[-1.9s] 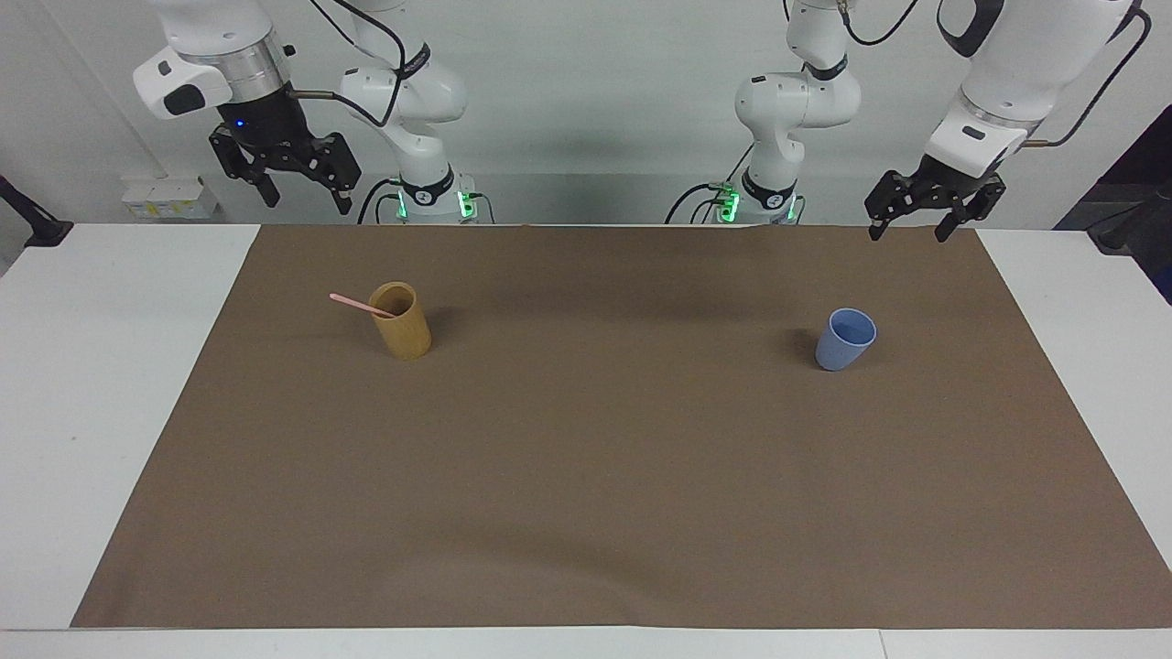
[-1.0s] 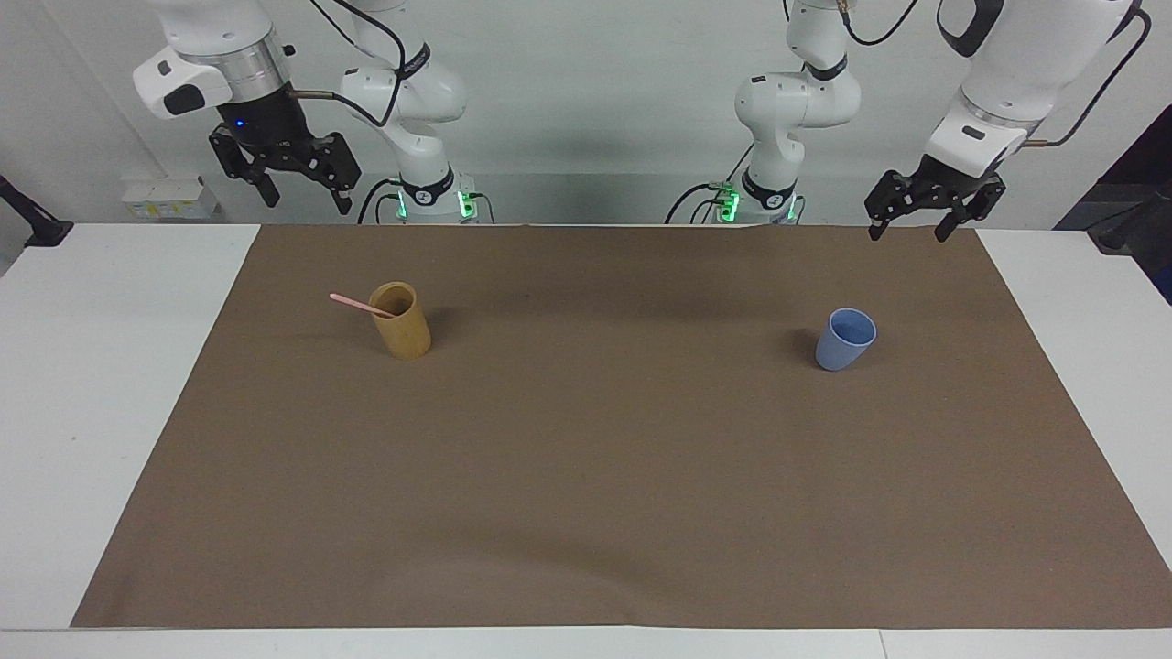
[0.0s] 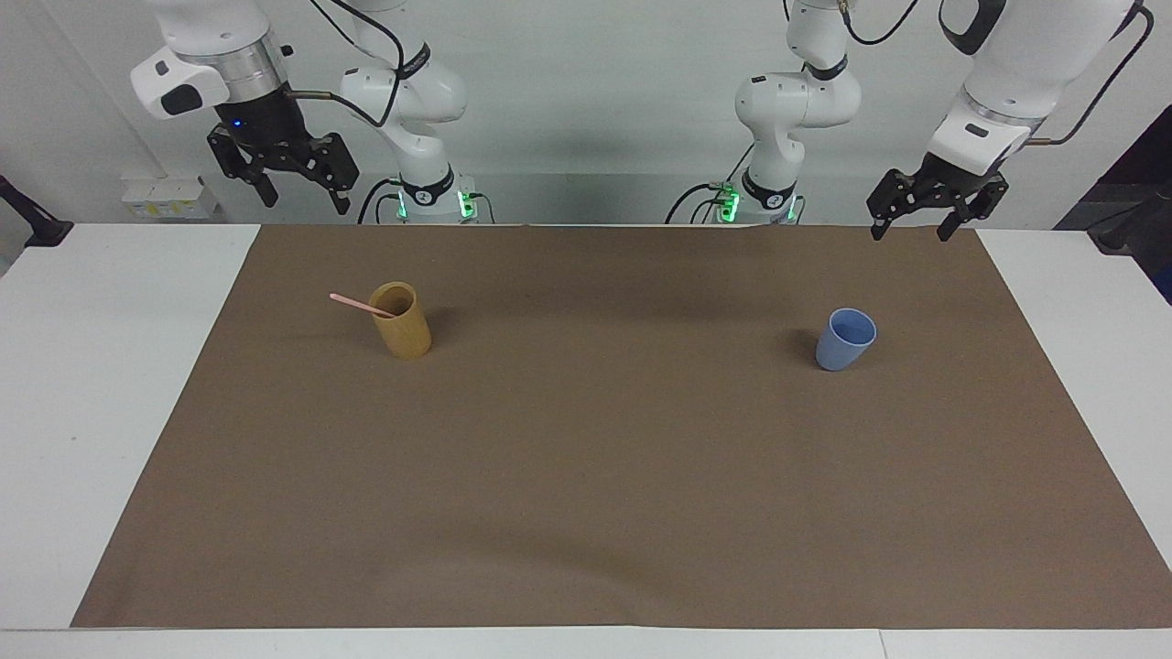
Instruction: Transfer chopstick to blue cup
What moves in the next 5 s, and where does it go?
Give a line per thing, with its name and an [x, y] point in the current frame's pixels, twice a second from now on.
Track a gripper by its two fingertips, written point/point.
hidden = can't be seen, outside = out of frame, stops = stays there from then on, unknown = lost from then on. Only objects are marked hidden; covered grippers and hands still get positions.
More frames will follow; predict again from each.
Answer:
robot's left gripper: [879, 235]/[941, 235] [883, 234]/[946, 236] [873, 244]/[935, 247] [869, 251]/[930, 254] [869, 260]/[930, 263] [863, 270]/[923, 272] [860, 275]/[918, 277] [865, 308]/[920, 312] [856, 341]/[906, 345] [866, 344]/[884, 346] [871, 344]/[873, 344]

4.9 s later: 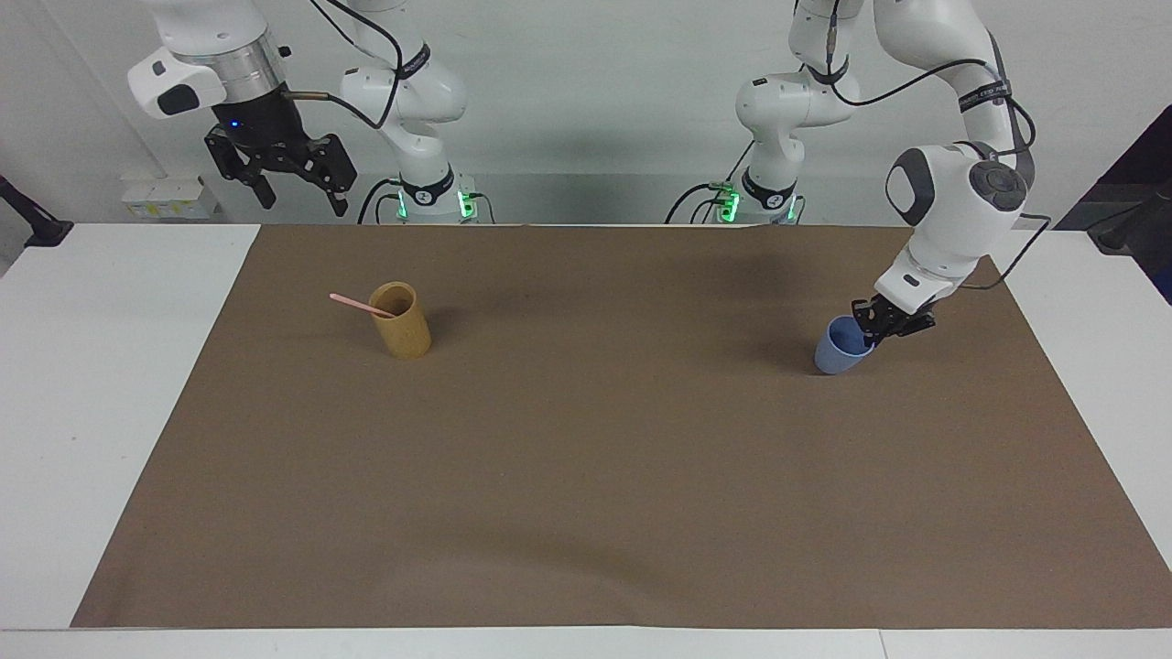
blue cup: [844, 344] [839, 345] [761, 333] [690, 321] [656, 327] [652, 338] stops
robot's left gripper: [871, 344]/[873, 344] [874, 345]/[877, 345] [803, 336]/[806, 336] [710, 315]/[713, 315] [675, 325]/[677, 325] [672, 336]/[675, 336] [665, 335]/[679, 336] [652, 331]/[695, 333] [714, 288]/[771, 292] [821, 267]/[882, 276] [835, 260]/[896, 270]
robot's right gripper: [271, 203]/[339, 211] [271, 203]/[339, 211] [271, 203]/[339, 211] [271, 203]/[339, 211] [271, 203]/[339, 211] [272, 204]/[339, 212] [276, 248]/[341, 255] [296, 290]/[353, 295] [307, 300]/[359, 302] [322, 303]/[348, 303] [332, 302]/[346, 302]

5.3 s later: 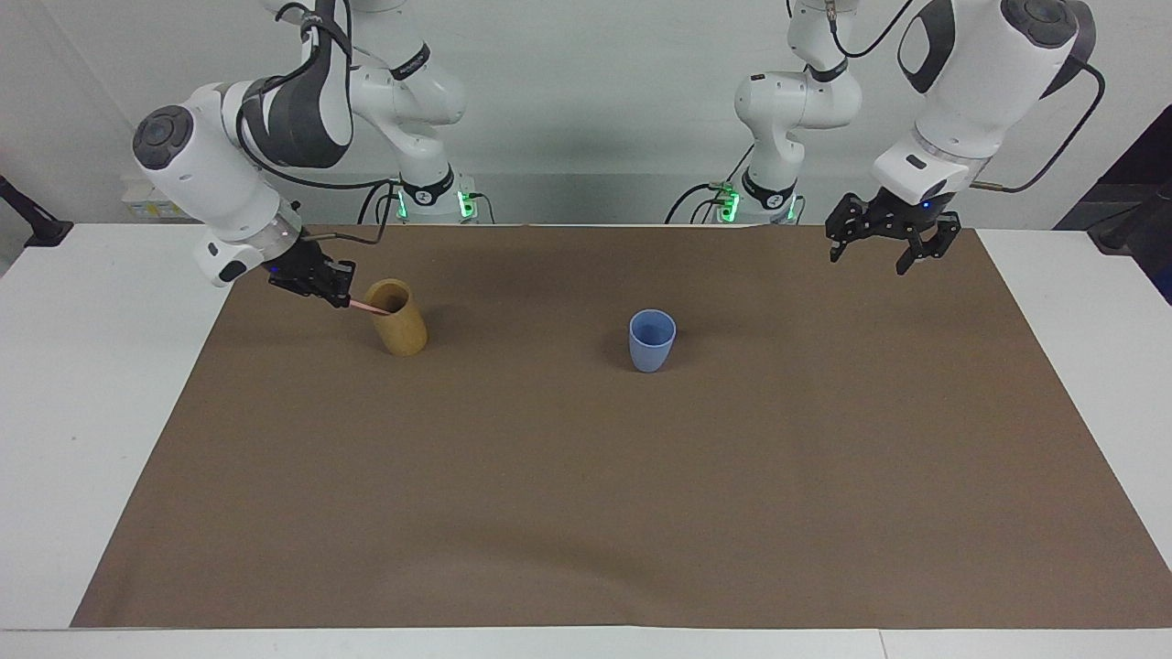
pink chopstick: [374, 309] [372, 297] [370, 268] [373, 247] [530, 237] [596, 235] [645, 279] [645, 302] [639, 314] [632, 321] [632, 326]
robot's left gripper: [837, 258]/[899, 269] [853, 254]/[918, 262] [857, 248]/[922, 256] [858, 248]/[924, 255] [858, 248]/[924, 255] [858, 248]/[924, 255] [858, 248]/[924, 255] [859, 247]/[924, 255] [860, 247]/[925, 255] [872, 247]/[937, 252] [870, 246]/[935, 252]
robot's right gripper: [339, 300]/[344, 300] [338, 287]/[343, 287] [330, 241]/[335, 240] [379, 201]/[386, 200] [516, 192]/[522, 191] [609, 195]/[616, 192] [636, 246]/[642, 243] [635, 269]/[640, 267] [623, 282]/[647, 272] [613, 277]/[667, 256] [537, 269]/[597, 261]

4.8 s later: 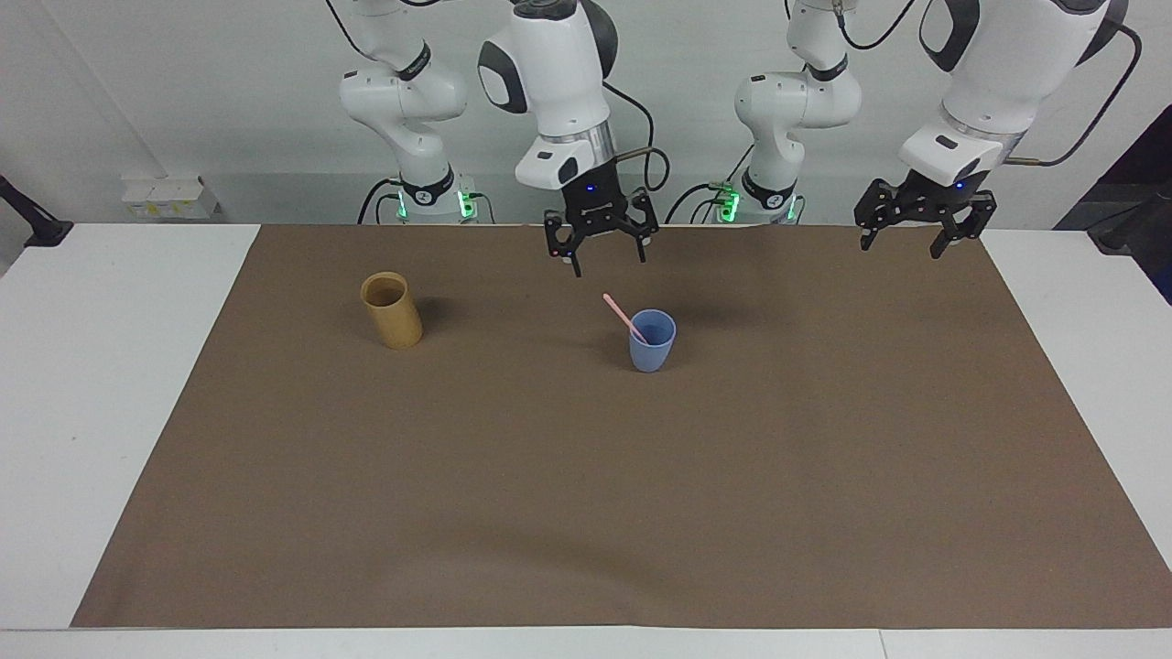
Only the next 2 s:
robot's right gripper: [585, 273]/[642, 259] [460, 252]/[522, 253] [409, 226]/[474, 231] [323, 192]/[391, 195] [304, 207]/[373, 208]

